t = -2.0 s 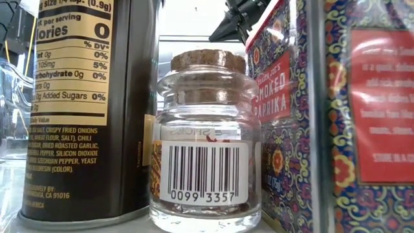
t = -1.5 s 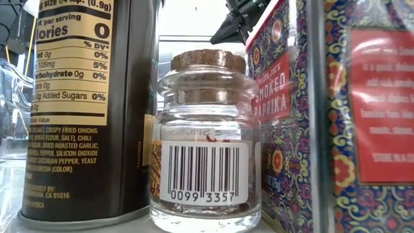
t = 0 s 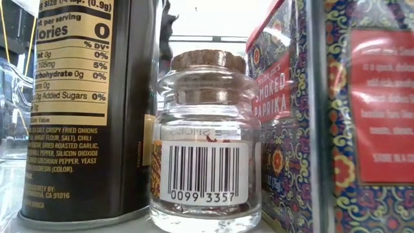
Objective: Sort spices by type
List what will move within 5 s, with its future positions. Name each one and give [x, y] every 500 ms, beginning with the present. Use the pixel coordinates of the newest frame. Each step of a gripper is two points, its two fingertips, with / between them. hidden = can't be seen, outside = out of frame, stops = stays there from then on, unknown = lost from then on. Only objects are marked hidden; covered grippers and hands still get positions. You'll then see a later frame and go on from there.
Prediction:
dark spice container with gold label: hidden [234, 13] [232, 36] hidden hidden hidden hidden hidden hidden hidden hidden
robot's left gripper: [166, 67]/[172, 59] [229, 21]/[231, 4] [257, 62]/[258, 53] [260, 93]/[257, 93] [262, 70]/[259, 66] [255, 59]/[255, 57] [251, 83]/[251, 83] [263, 89]/[263, 89] [283, 85]/[283, 85] [267, 60]/[267, 60] [222, 42]/[222, 42]
robot's right gripper: [253, 3]/[253, 3] outside outside outside outside outside outside outside outside outside outside

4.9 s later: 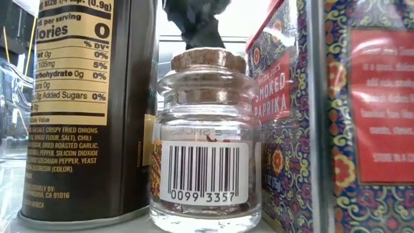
robot's left gripper: [228, 59]/[228, 59] outside outside outside outside outside outside outside outside [229, 19]/[231, 2] [282, 67]/[286, 59]

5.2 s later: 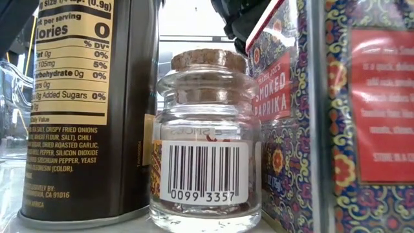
robot's left gripper: [279, 74]/[282, 65] [279, 50]/[282, 38] [253, 54]/[253, 53] [245, 91]/[245, 91] [265, 94]/[265, 94] [302, 80]/[302, 80] [254, 54]/[254, 54] outside outside outside outside
robot's right gripper: outside outside outside outside outside outside outside outside [339, 86]/[339, 86] [312, 107]/[312, 107] [312, 105]/[312, 105]

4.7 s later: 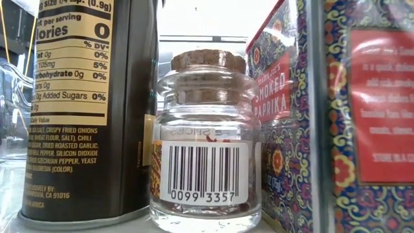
robot's left gripper: outside outside outside outside outside outside outside outside outside [119, 63]/[119, 63] [137, 53]/[137, 53]
robot's right gripper: [319, 111]/[319, 111] [284, 73]/[284, 73] [266, 63]/[266, 63] [250, 73]/[250, 73] [247, 72]/[247, 72] [244, 70]/[244, 70] [244, 70]/[244, 70] [244, 70]/[244, 70] [244, 70]/[244, 70] [227, 60]/[227, 60] [228, 54]/[228, 54]

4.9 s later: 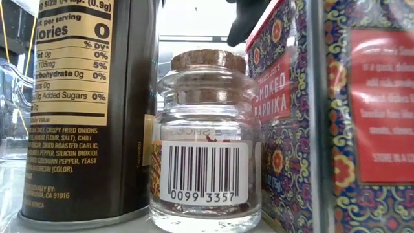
black and gold seasoning can: [92, 104] [92, 104] [92, 104] [92, 104] [92, 104] [92, 104] [91, 104] [100, 104] [120, 104] [192, 12] hidden
robot's left gripper: [131, 63]/[131, 63] outside outside outside outside outside [146, 3]/outside [165, 43]/outside [161, 66]/[78, 33] outside [276, 39]/[277, 26]
robot's right gripper: [227, 55]/[227, 55] [228, 52]/[228, 52] [259, 6]/[259, 6] outside [314, 7]/[314, 7] [317, 10]/[317, 10] [318, 11]/[318, 11] [318, 11]/[318, 11] [317, 11]/[317, 11] outside outside

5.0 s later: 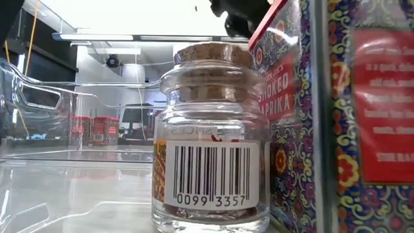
robot's left gripper: [276, 39]/[277, 26] [289, 71]/[291, 66] [294, 87]/[299, 82] [281, 53]/[281, 43] outside [334, 57]/[334, 57] [323, 83]/[323, 83] [302, 98]/[302, 98] [283, 60]/[283, 60] [258, 92]/[258, 92] [272, 115]/[272, 115]

